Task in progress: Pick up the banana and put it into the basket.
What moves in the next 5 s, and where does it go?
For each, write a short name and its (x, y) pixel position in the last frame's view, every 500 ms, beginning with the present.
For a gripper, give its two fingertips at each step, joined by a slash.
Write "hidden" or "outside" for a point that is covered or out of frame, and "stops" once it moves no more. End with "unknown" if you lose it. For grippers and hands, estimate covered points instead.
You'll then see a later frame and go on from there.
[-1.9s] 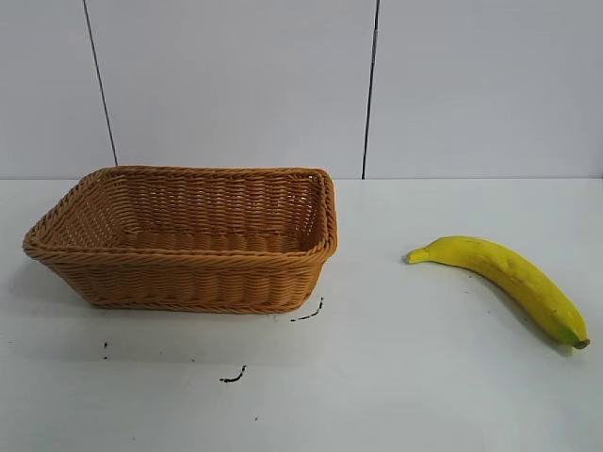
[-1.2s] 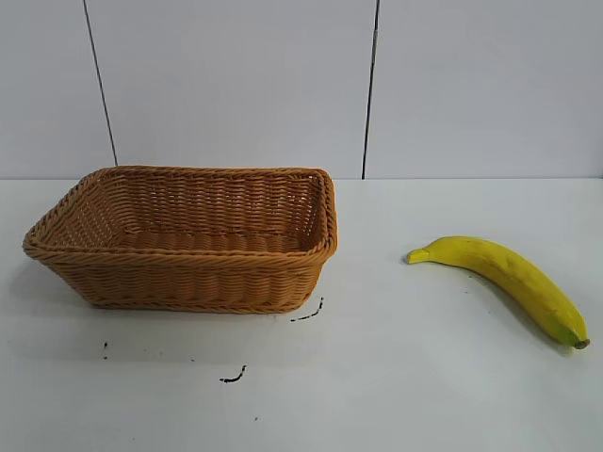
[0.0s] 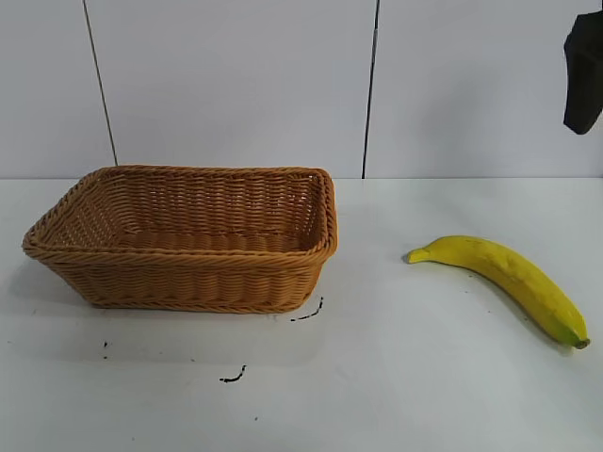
yellow banana: (511, 276) (511, 276) (511, 276) (511, 276) (511, 276) (511, 276) (507, 278) (513, 240) (501, 140) (458, 69) (279, 83)
robot's right gripper: (584, 121)/outside (507, 154)/(554, 141) (483, 226)/(527, 212) (473, 271)/(516, 259) (471, 267)/(512, 255) (474, 272)/(515, 259) (490, 287)/(516, 279) (513, 252)/(533, 245) (495, 121)/(517, 116) (447, 76)/(467, 69) (269, 98)/(286, 86)

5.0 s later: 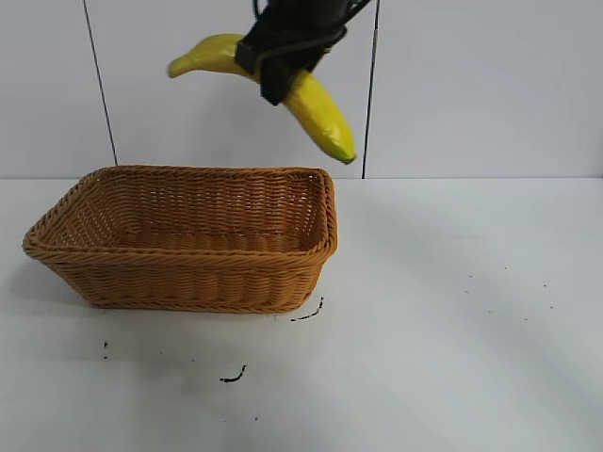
yellow banana: (279, 83) (214, 151) (192, 205) (183, 228) (177, 231) stops
robot's right gripper: (269, 98)/(286, 86) (193, 165)/(206, 148) (192, 188)/(205, 171) (186, 186)/(212, 155) (256, 122)/(296, 107) (441, 108)/(484, 104) (497, 115)/(542, 115) (527, 60)/(578, 60) outside outside outside

